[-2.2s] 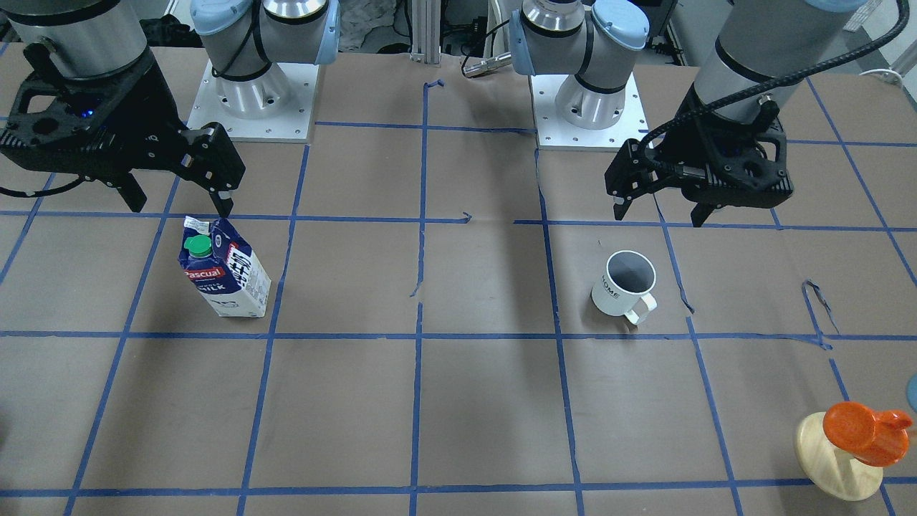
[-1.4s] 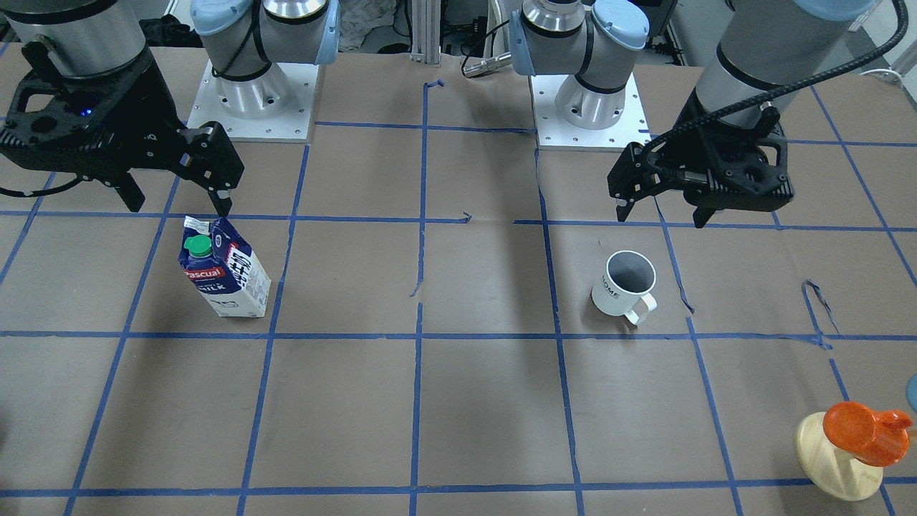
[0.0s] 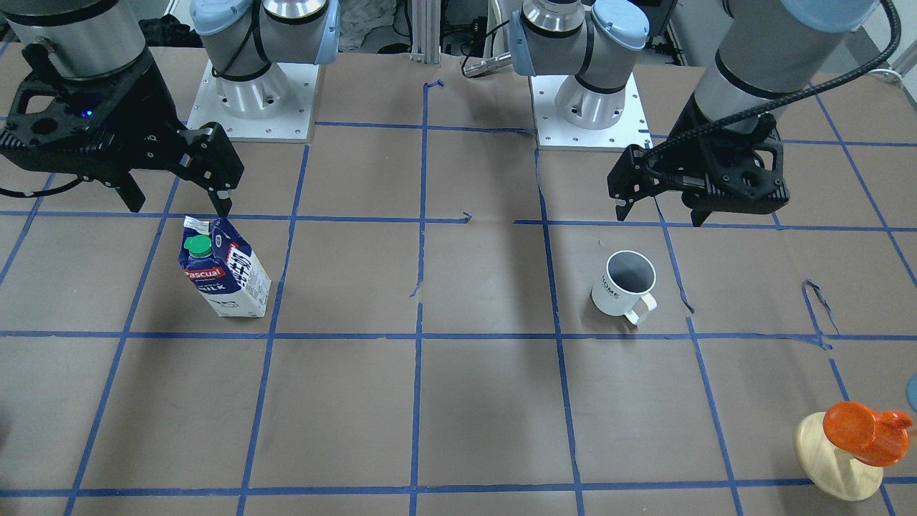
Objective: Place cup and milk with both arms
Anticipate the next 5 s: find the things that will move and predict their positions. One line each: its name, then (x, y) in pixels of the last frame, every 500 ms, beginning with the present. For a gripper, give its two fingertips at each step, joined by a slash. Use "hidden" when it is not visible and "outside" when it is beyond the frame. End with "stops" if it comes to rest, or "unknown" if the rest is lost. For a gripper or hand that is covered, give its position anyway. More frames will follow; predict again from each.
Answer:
white mug: (625, 285) (625, 285) (625, 285) (625, 285) (625, 285) (623, 287) (621, 290) (596, 303) (558, 321) (521, 339) (476, 340)
robot's left gripper: (690, 221)/(621, 216) (711, 229)/(647, 230) (719, 240)/(665, 247) (690, 258)/(642, 266) (679, 262)/(634, 270) (666, 269)/(629, 277) (644, 276)/(639, 277) (643, 285)/(641, 286) (624, 301)/(622, 302) (546, 314)/(544, 316) (468, 324)/(466, 326)

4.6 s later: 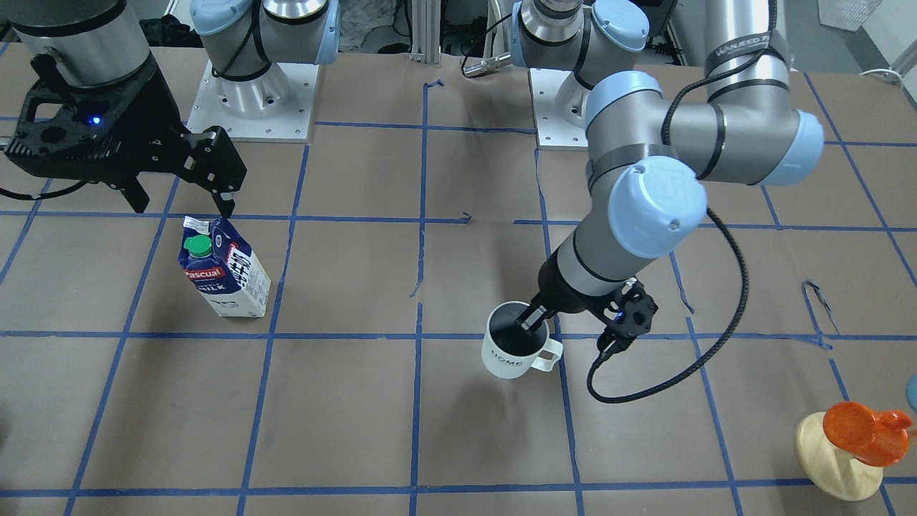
white mug: (516, 341) (470, 340) (427, 340) stops
blue and white milk carton with green cap: (225, 269) (225, 269) (225, 269) (225, 269) (225, 269) (225, 270) (224, 270) (237, 283) (273, 317) (311, 344) (355, 335)
robot's left gripper: (534, 316)/(532, 318) (462, 323)/(460, 325) (438, 316)/(437, 318) (439, 312)/(433, 322) (451, 298)/(427, 334) (503, 297)/(466, 333) (627, 277)/(574, 302) (729, 261)/(663, 276) (730, 243)/(662, 257) (700, 228)/(636, 238) (696, 220)/(634, 231)
robot's right gripper: (226, 212)/(147, 207) (223, 213)/(145, 208) (225, 225)/(147, 221) (226, 235)/(150, 230) (224, 247)/(155, 243) (235, 242)/(175, 239) (229, 243)/(187, 241) (216, 247)/(191, 245) (233, 279)/(206, 278) (316, 309)/(288, 307) (359, 305)/(333, 302)

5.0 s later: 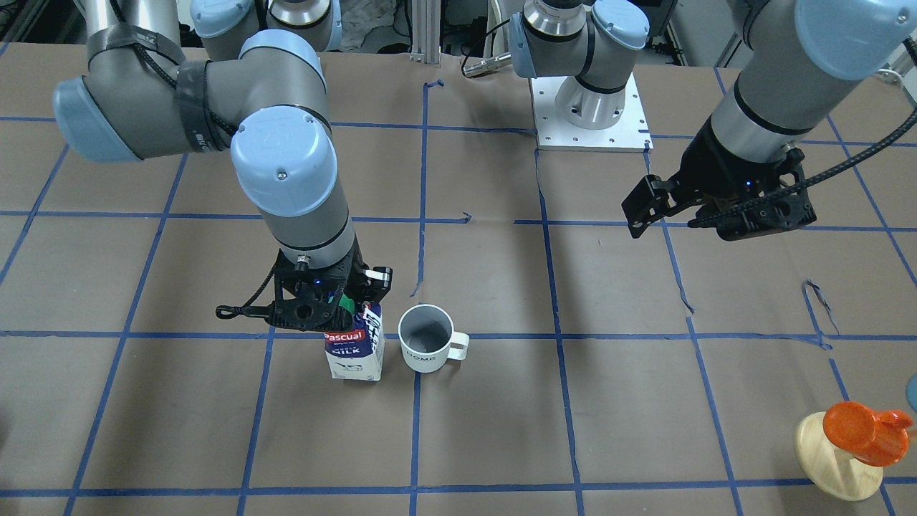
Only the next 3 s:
robot's left gripper: (696, 221)/(635, 231) (692, 194)/(630, 204) (694, 178)/(631, 188) (696, 186)/(634, 196) (689, 193)/(630, 204) (690, 191)/(630, 201) (684, 189)/(623, 198)
robot's right gripper: (358, 305)/(332, 303) (365, 304)/(339, 302) (359, 300)/(296, 295) (258, 242)/(180, 237) (224, 196)/(144, 192) (236, 193)/(158, 190) (238, 195)/(160, 191)

